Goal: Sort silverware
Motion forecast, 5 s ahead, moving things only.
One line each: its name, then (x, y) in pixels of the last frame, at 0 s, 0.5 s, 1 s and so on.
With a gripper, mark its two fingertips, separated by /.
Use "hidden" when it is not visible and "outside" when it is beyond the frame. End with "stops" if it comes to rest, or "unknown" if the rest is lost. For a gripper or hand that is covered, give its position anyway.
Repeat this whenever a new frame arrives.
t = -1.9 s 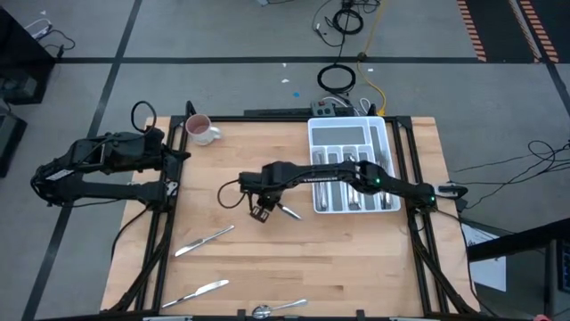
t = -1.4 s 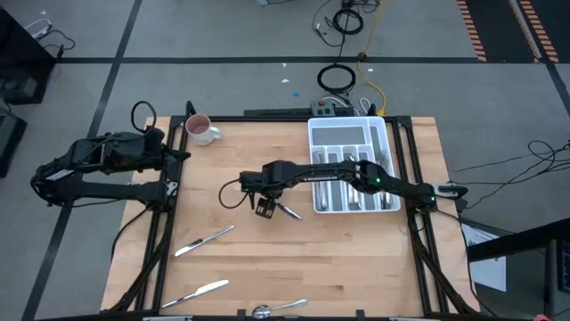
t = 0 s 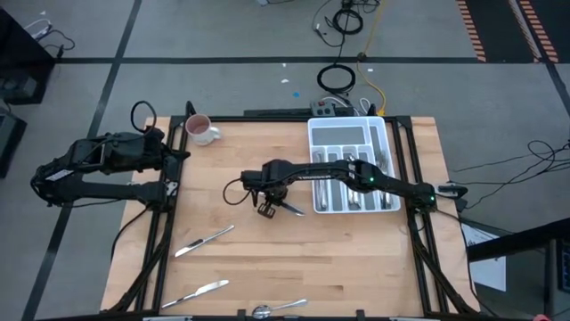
silver table knife: (276, 202) (278, 195) (289, 177) (305, 160) (313, 163) (326, 169) (332, 176) (325, 179) (323, 180) stops
robot's left gripper: (192, 154)/(192, 154) (192, 153)/(192, 153) (191, 152)/(192, 152) (191, 152)/(192, 152) (191, 149)/(191, 150) (188, 143)/(188, 143) (185, 138)/(185, 138) stops
robot's right gripper: (278, 203)/(279, 203) (276, 200)/(276, 200) (286, 172)/(286, 172) (301, 154)/(301, 154) (306, 150)/(306, 150) (328, 156)/(328, 156) (339, 163)/(339, 163) (329, 172)/(329, 172) (323, 180)/(323, 180) (325, 184)/(325, 184) (322, 183)/(317, 180)

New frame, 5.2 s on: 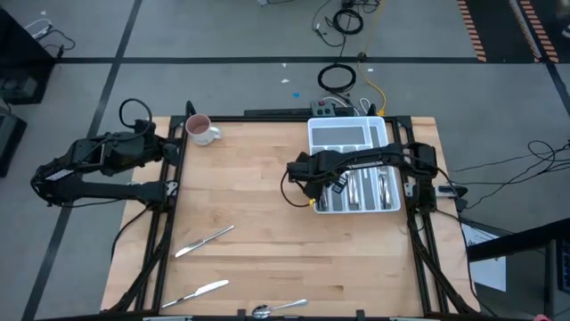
silver table knife: (205, 241) (205, 241) (205, 241) (205, 241) (205, 240) (204, 238) (219, 233) (227, 229) stops
robot's left gripper: (186, 139)/(186, 139) (210, 183)/(210, 183) (209, 211)/(214, 222) (205, 229)/(212, 239) (207, 231)/(214, 240) (209, 235)/(209, 236) (228, 228)/(228, 228) (253, 203)/(253, 203) (211, 224)/(214, 228) (202, 238)/(215, 249) (209, 240)/(219, 254)
robot's right gripper: (323, 176)/(316, 171) (312, 155)/(309, 145) (315, 151)/(315, 140) (319, 155)/(319, 144) (319, 155)/(320, 145) (319, 158)/(319, 147) (318, 158)/(319, 147) (314, 158)/(315, 148) (304, 165)/(305, 154) (306, 173)/(306, 162) (307, 173)/(307, 163)

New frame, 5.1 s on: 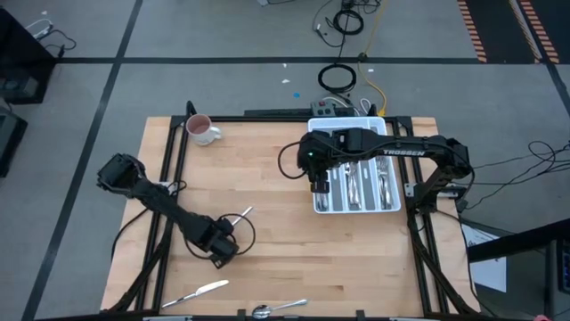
silver table knife: (227, 229) (230, 232) (243, 222) (271, 186) (297, 161) (308, 169) (316, 177) stops
robot's left gripper: (210, 240)/(219, 254) (213, 238)/(214, 241) (227, 235)/(228, 238) (256, 208)/(258, 209) (281, 166)/(282, 169) (294, 149)/(292, 151) (306, 152)/(303, 153) (324, 150)/(322, 151) (319, 151)/(317, 152) (319, 158)/(316, 159) (319, 162)/(317, 162)
robot's right gripper: (307, 173)/(307, 163) (307, 173)/(308, 163) (308, 173)/(309, 163) (323, 150)/(327, 140) (344, 142)/(349, 132) (368, 137)/(374, 127) (375, 133)/(382, 124) stops

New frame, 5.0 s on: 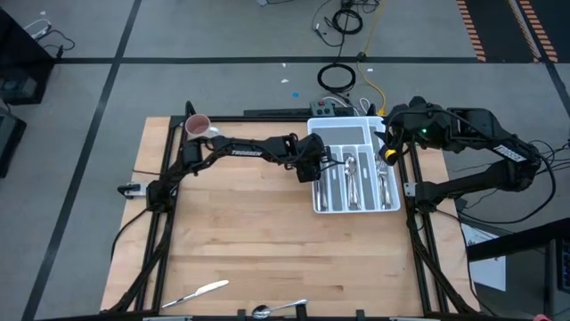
robot's left gripper: (319, 162)/(317, 162) (324, 164)/(317, 165) (324, 135)/(321, 140) (237, 172)/(242, 177) (206, 244)/(212, 248) (206, 260)/(211, 264) (206, 257)/(211, 262) (209, 251)/(214, 256) (221, 256)/(226, 260) (216, 249)/(221, 254) (215, 248)/(220, 253)
robot's right gripper: (375, 134)/(381, 124) (375, 134)/(381, 124) (375, 134)/(381, 124) (374, 133)/(381, 124) (370, 132)/(377, 123) (322, 195)/(324, 185) (322, 270)/(318, 260) (300, 298)/(294, 288) (269, 290)/(266, 280) (260, 307)/(256, 296) (259, 314)/(254, 304)

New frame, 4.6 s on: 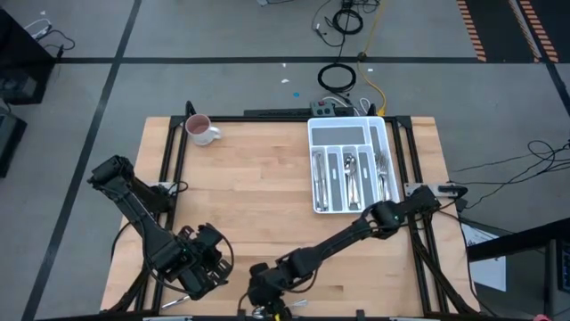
silver spoon: (278, 309) (278, 309) (278, 309) (279, 302) (283, 287) (296, 261) (303, 241) (300, 230) (301, 231) (298, 229) (287, 223)
robot's left gripper: (216, 248)/(221, 253) (216, 248)/(221, 252) (217, 247)/(221, 252) (217, 247)/(222, 251) (218, 245)/(223, 249) (218, 242)/(223, 247) (218, 238)/(222, 243) (218, 237)/(222, 242) (216, 235)/(221, 240) stops
robot's right gripper: (260, 311)/(256, 301) (259, 314)/(254, 304) (259, 314)/(254, 304) (262, 306)/(259, 299) (268, 283)/(268, 282) (284, 256)/(284, 256) (293, 230)/(293, 230) (304, 231)/(303, 227) (311, 237)/(306, 225) (308, 228)/(308, 227) (288, 227)/(288, 227)

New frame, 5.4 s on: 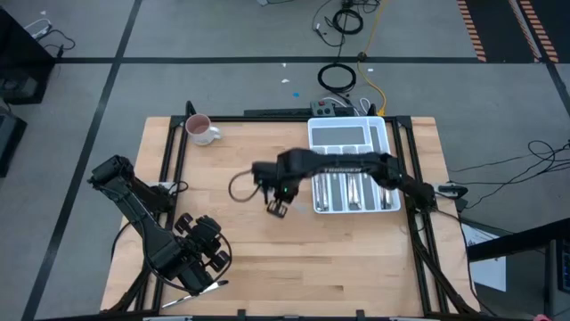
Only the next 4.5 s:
silver spoon: (284, 197) (320, 139) (358, 130) (355, 162) (352, 174) (352, 179) stops
robot's left gripper: (216, 232)/(221, 236) (216, 231)/(221, 236) (217, 231)/(221, 236) (217, 230)/(222, 235) (217, 230)/(222, 235) (217, 230)/(222, 235) (209, 238)/(214, 243) (211, 280)/(215, 285) (189, 299)/(191, 305) (184, 293)/(189, 306)
robot's right gripper: (284, 200)/(284, 200) (312, 142)/(312, 142) (368, 119)/(368, 119) (354, 154)/(354, 154) (353, 174)/(353, 174) (350, 175)/(352, 175) (343, 177)/(350, 175) (337, 152)/(344, 146) stops

